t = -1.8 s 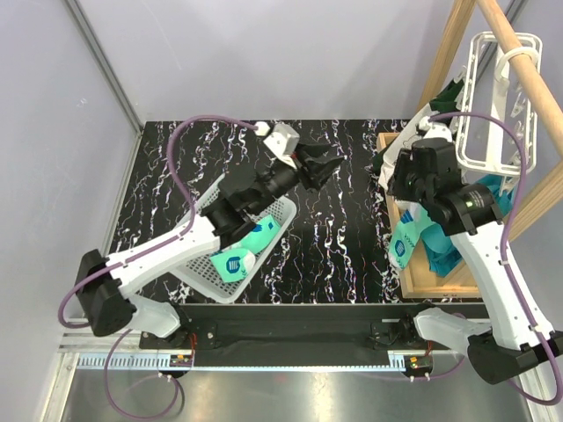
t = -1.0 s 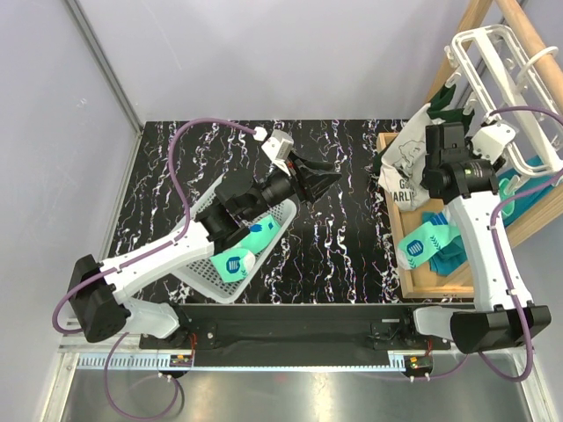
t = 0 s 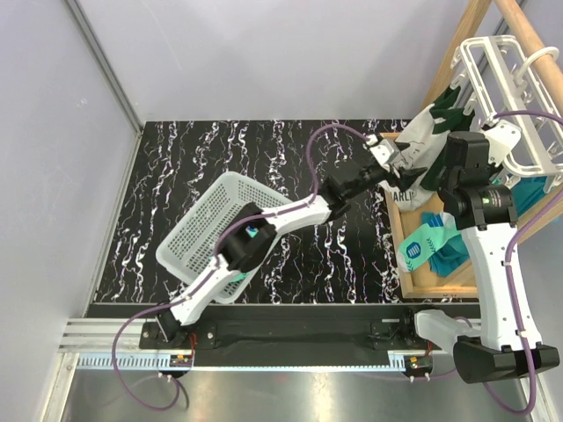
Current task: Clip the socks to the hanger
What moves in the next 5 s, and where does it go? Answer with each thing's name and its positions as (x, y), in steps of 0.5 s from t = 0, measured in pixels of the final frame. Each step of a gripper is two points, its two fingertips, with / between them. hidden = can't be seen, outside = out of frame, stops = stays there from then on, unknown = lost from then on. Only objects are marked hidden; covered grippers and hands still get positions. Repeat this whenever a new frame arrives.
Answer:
white plastic clip hanger: (515, 105) (515, 107) (516, 104) (516, 102) (510, 103) (506, 104) (505, 105) (505, 105) stops
white and dark green cartoon sock: (420, 154) (421, 154) (422, 154) (421, 158) (416, 178) (413, 190) (412, 191) (411, 192) (411, 192) (412, 190) (413, 187)
mint green patterned sock: (447, 228) (446, 229) (446, 231) (449, 234) (463, 235) (472, 236) stops
robot's left gripper: (409, 145)/(426, 167) (411, 157)/(421, 166) (413, 163)/(413, 163) (397, 166)/(397, 166) (402, 200)/(402, 200) (398, 210)/(398, 210) (395, 212)/(395, 212) (391, 209)/(392, 209) (390, 207)/(390, 208) (385, 198)/(391, 209) (412, 187)/(417, 205)
robot's right gripper: (460, 171)/(476, 180) (452, 174)/(469, 184) (447, 176)/(463, 185) (440, 161)/(457, 171) (452, 137)/(469, 149) (482, 145)/(494, 152) (500, 135)/(512, 143) (502, 136)/(517, 146) (496, 130)/(517, 142) (503, 138)/(508, 141) (481, 140)/(485, 143)

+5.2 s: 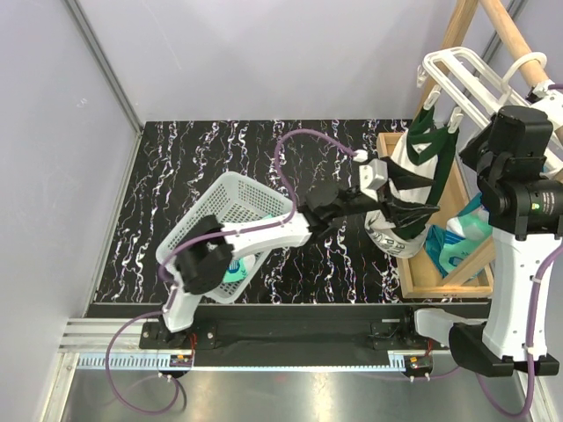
white plastic clip hanger: (498, 111) (493, 114) (493, 114) (493, 114) (493, 114) (490, 113) (484, 109) stops
mint green patterned sock: (469, 237) (463, 241) (463, 243) (463, 244) (462, 244) (459, 243) (451, 241) stops
robot's left gripper: (435, 182)/(439, 205) (453, 164)/(456, 177) (448, 146)/(449, 151) (446, 144)/(447, 150) (451, 152)/(452, 156) (446, 155)/(446, 155) (436, 149)/(436, 149) (433, 148)/(433, 148) stops
robot's right gripper: (474, 143)/(479, 146) (466, 148)/(470, 150) (462, 147)/(466, 149) (461, 146)/(465, 149) (459, 146)/(463, 148) (443, 149)/(458, 158) (443, 149)/(464, 159) (442, 136)/(459, 145) (442, 130)/(456, 140) (445, 124)/(458, 134) (445, 129)/(459, 139)

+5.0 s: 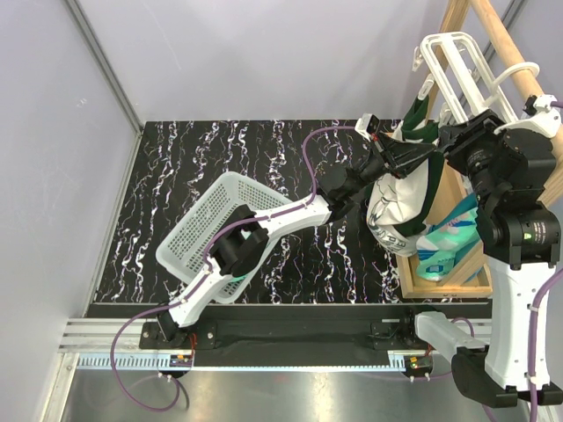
white plastic clip hanger: (482, 107) (480, 106) (480, 106) (480, 106) (485, 113) (482, 108) (482, 106) (484, 108) (489, 108) (494, 110) (495, 111)
robot's left gripper: (433, 145)/(433, 144) (436, 147)/(435, 147) (436, 146)/(436, 145) (437, 147)/(437, 147) (437, 147)/(437, 147) (438, 146)/(438, 146) (438, 146)/(438, 146) (439, 146)/(438, 146) (439, 146)/(438, 145) (439, 142)/(432, 136) (447, 147)/(441, 138)
robot's right gripper: (445, 128)/(459, 138) (447, 135)/(464, 145) (446, 125)/(462, 137) (444, 131)/(463, 143) (429, 141)/(453, 151) (437, 136)/(456, 148) (445, 131)/(458, 140) (450, 132)/(459, 139) (449, 132)/(458, 138) (458, 132)/(466, 139) (459, 134)/(466, 140)

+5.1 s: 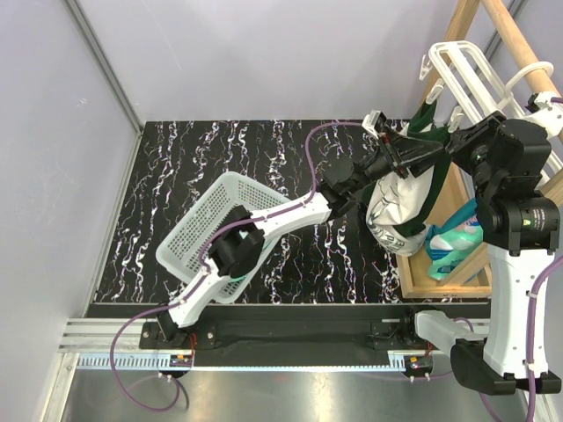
mint green patterned sock: (245, 250) (245, 250) (244, 244) (239, 230) (235, 216) (231, 213) (227, 232) (228, 237) (238, 219) (335, 206) (375, 198)
white plastic clip hanger: (494, 112) (494, 111) (494, 111) (494, 110) (494, 109) (493, 109) (493, 108) (492, 108) (490, 107) (487, 106) (485, 105)
robot's left gripper: (444, 151)/(440, 144) (357, 173)/(364, 171) (237, 214)/(255, 216) (238, 246)/(246, 245) (229, 199)/(229, 199) (222, 217)/(226, 216) (238, 214)/(248, 214) (246, 224)/(249, 224) (245, 206)/(245, 206) (349, 176)/(349, 176) (403, 167)/(403, 167)
robot's right gripper: (458, 134)/(466, 140) (458, 136)/(466, 142) (456, 136)/(465, 142) (456, 137)/(465, 142) (454, 136)/(463, 142) (454, 136)/(462, 141) (453, 136)/(461, 141) (453, 136)/(461, 141) (450, 135)/(458, 140) (447, 134)/(455, 139) (443, 133)/(451, 138)

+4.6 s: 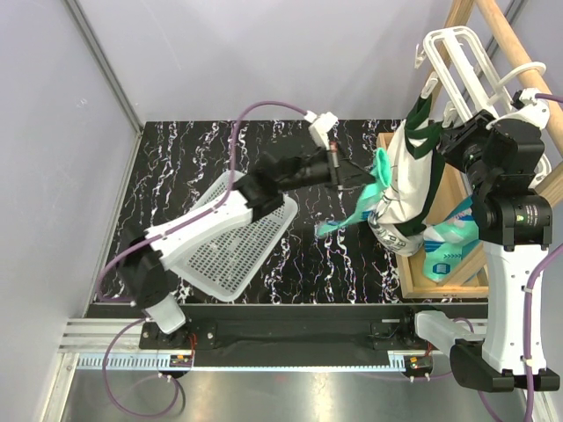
mint green patterned sock: (362, 202) (380, 196) (397, 190) (397, 193) (400, 193) (403, 192) (404, 188) (404, 191) (399, 209) (392, 238) (387, 244)
mint green patterned sock: (450, 243) (450, 242) (449, 242) (449, 242) (449, 242) (449, 242) (449, 242) (452, 243) (462, 245) stops
robot's left gripper: (374, 177)/(374, 177) (402, 168)/(402, 168) (409, 166)/(409, 166) (411, 169)/(411, 169) (414, 171)/(414, 171) (414, 169)/(414, 169) (419, 165)/(419, 165) (426, 152)/(426, 152) (415, 170)/(424, 166) (404, 170)/(411, 168) (351, 216)/(369, 229)
robot's right gripper: (445, 133)/(453, 138) (443, 133)/(451, 137) (441, 132)/(449, 137) (440, 131)/(447, 136) (439, 131)/(447, 136) (439, 131)/(446, 136) (438, 131)/(446, 136) (437, 131)/(447, 137) (417, 138)/(448, 155) (420, 140)/(450, 156) (426, 134)/(455, 151)

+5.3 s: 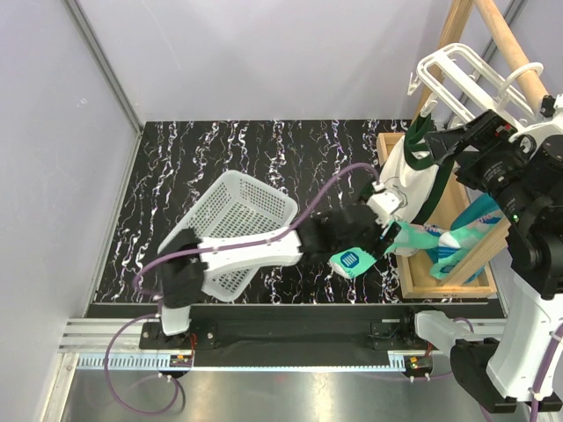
mint green patterned sock: (387, 244) (367, 258) (361, 263) stops
white plastic clip hanger: (489, 106) (490, 106) (493, 108) (496, 108) (502, 109) (506, 108) (505, 109) (500, 113) (496, 114) stops
robot's left gripper: (373, 223)/(391, 240) (339, 247)/(353, 257) (385, 191)/(405, 211) (421, 179)/(437, 201) (411, 181)/(425, 202) (410, 178)/(423, 196) (427, 172)/(438, 191) (450, 153)/(458, 168) (447, 149)/(452, 158) (450, 146)/(453, 153) (456, 149)/(456, 151)
robot's right gripper: (429, 134)/(456, 151) (440, 144)/(471, 162) (459, 146)/(488, 163) (474, 146)/(496, 160) (480, 135)/(502, 148) (486, 143)/(498, 150) (490, 148)/(495, 151) (465, 146)/(470, 149) (459, 148)/(464, 151) stops

